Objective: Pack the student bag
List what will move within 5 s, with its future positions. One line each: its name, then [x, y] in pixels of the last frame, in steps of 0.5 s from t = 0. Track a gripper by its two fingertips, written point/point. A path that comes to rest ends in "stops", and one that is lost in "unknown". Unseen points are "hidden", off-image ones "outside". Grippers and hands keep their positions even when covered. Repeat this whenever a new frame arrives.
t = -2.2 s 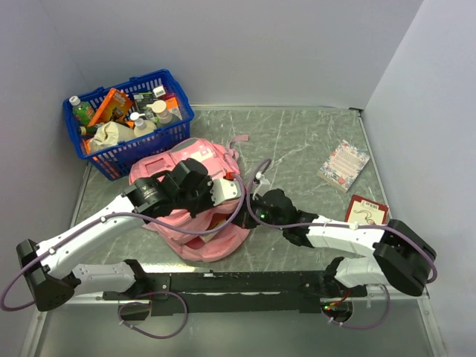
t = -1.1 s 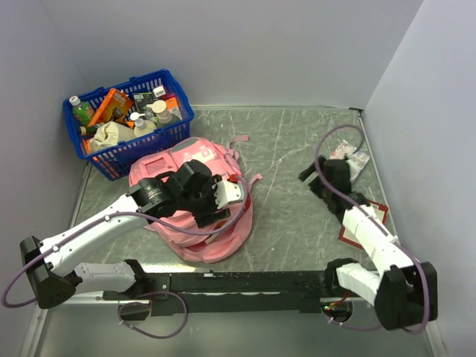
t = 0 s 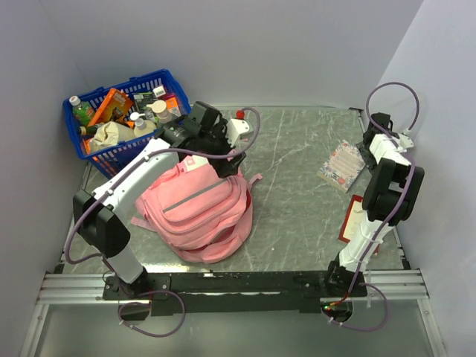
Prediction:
floral-covered book: [344, 166] [344, 166] [344, 166] [344, 167] [345, 167] [327, 178] [307, 190] [287, 202] [284, 204] [284, 204] [279, 200]
robot's left gripper: [226, 152]/[237, 173] [209, 140]/[222, 160] [203, 135]/[216, 155] [202, 136]/[216, 156] [202, 137]/[216, 157] [202, 136]/[216, 156] [205, 135]/[219, 155] [245, 161]/[254, 182] [260, 181]/[269, 196] [266, 185]/[273, 195] [272, 185]/[272, 185]
robot's right gripper: [366, 156]/[375, 174] [348, 154]/[360, 168] [327, 149]/[342, 161] [328, 159]/[337, 164] [333, 162]/[333, 162] [313, 171]/[313, 171] [271, 197]/[273, 199] [291, 190]/[310, 203] [291, 202]/[308, 218] [291, 200]/[306, 217] [282, 193]/[296, 209]

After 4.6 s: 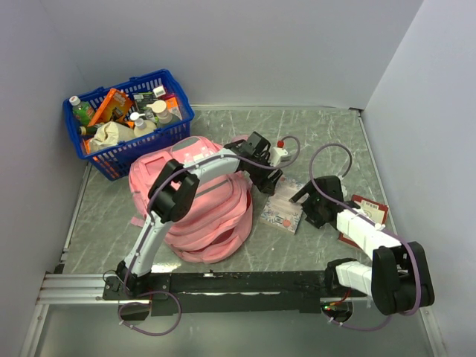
floral-covered book: [284, 204] [277, 199] [277, 199] [276, 199] [276, 198] [280, 200] [281, 200] [284, 202] [289, 204] [294, 207] [293, 209]
robot's left gripper: [267, 185]/[273, 195] [272, 184]/[272, 184] [273, 185]/[273, 185] [274, 183]/[274, 183] [278, 200]/[278, 200] [276, 203]/[276, 203] [275, 197]/[275, 197] [247, 149]/[258, 157] [212, 162]/[222, 187] [207, 203]/[212, 231] [208, 211]/[212, 236]
robot's right gripper: [292, 200]/[306, 217] [280, 193]/[293, 209] [278, 197]/[289, 211] [275, 196]/[288, 207] [277, 174]/[288, 183] [280, 179]/[293, 190] [276, 188]/[294, 199] [280, 192]/[296, 199] [293, 197]/[298, 199] [297, 197]/[302, 199] [296, 202]/[302, 204]

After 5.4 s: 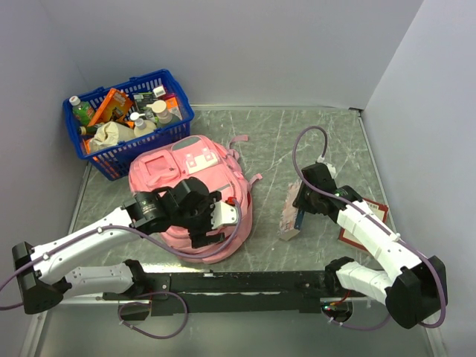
floral-covered book: [292, 210] [291, 209] [286, 207] [279, 206] [265, 212] [253, 222] [244, 223] [229, 222] stops
robot's left gripper: [214, 215]/[216, 241] [215, 219]/[216, 245] [214, 215]/[215, 219] [216, 194]/[216, 194] [207, 183]/[207, 183] [208, 185]/[208, 185] [209, 187]/[209, 187] stops
robot's right gripper: [295, 203]/[301, 205] [294, 204]/[300, 206] [292, 204]/[298, 206] [281, 203]/[286, 205] [268, 205]/[271, 205] [256, 226]/[256, 228] [242, 198]/[243, 201] [222, 211]/[230, 217] [237, 209]/[248, 211] [258, 219]/[266, 220] [269, 237]/[269, 237]

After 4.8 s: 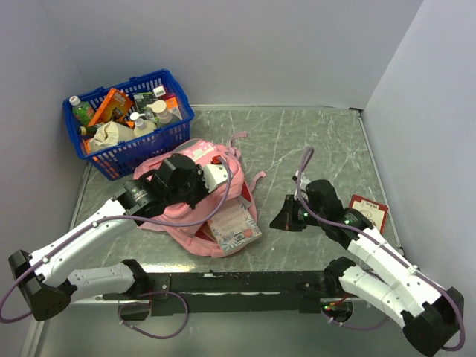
floral-covered book: [231, 222] [231, 222] [228, 222] [228, 222] [226, 220] [219, 215] stops
red-bordered cream book: [364, 224] [364, 224] [364, 224] [364, 224] [364, 224] [364, 224] [364, 224] [364, 224] [363, 224] [363, 223] [350, 220]
robot's right gripper: [270, 225]/[270, 225] [266, 238]/[266, 238] [247, 210]/[247, 210] [259, 233]/[259, 233] [254, 240]/[254, 240] [243, 219]/[243, 219] [238, 215]/[241, 215] [311, 187]/[333, 202] [340, 209]/[360, 224] [342, 214]/[362, 225] [341, 217]/[341, 217]

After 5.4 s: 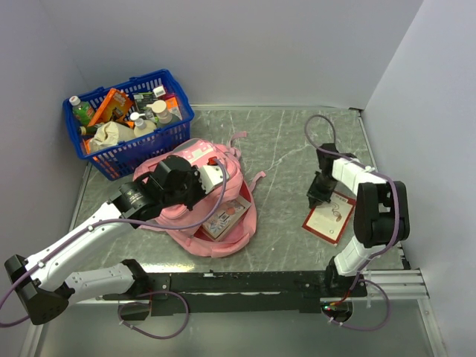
red-bordered cream book: [329, 216] [329, 216] [329, 216] [320, 208] [306, 195] [295, 198] [292, 203] [292, 204] [280, 201] [266, 197] [254, 194]
robot's right gripper: [311, 207]/[311, 207] [291, 186]/[310, 197] [328, 212]/[345, 231] [329, 214]/[334, 221] [316, 210]/[316, 210] [302, 200]/[302, 200] [299, 191]/[312, 202] [303, 203]/[315, 212] [299, 200]/[304, 204] [275, 190]/[283, 193] [263, 185]/[271, 189]

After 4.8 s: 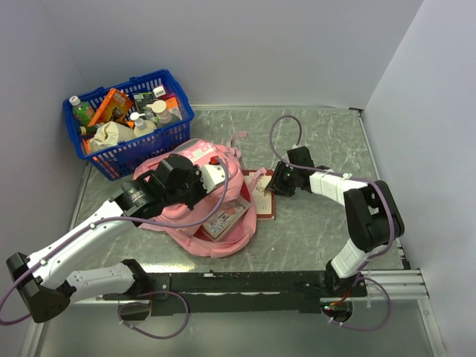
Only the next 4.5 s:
red-bordered cream book: [257, 195] [251, 192] [247, 194] [244, 198] [264, 192] [262, 203] [251, 225] [228, 222] [212, 216] [212, 216]
robot's left gripper: [208, 190]/[208, 190] [208, 190]/[208, 190] [208, 191]/[208, 191] [206, 193]/[207, 194] [207, 193]/[207, 193] [207, 193]/[207, 193] [207, 192]/[207, 192] [218, 182]/[219, 185] [218, 190]/[219, 193] [214, 192]/[219, 204]
robot's right gripper: [265, 189]/[273, 193] [258, 183]/[266, 186] [261, 191]/[261, 191] [257, 192]/[257, 192] [276, 184]/[276, 184] [276, 196]/[276, 196] [265, 217]/[265, 217] [235, 206]/[235, 206] [220, 196]/[228, 197] [246, 207]/[246, 207]

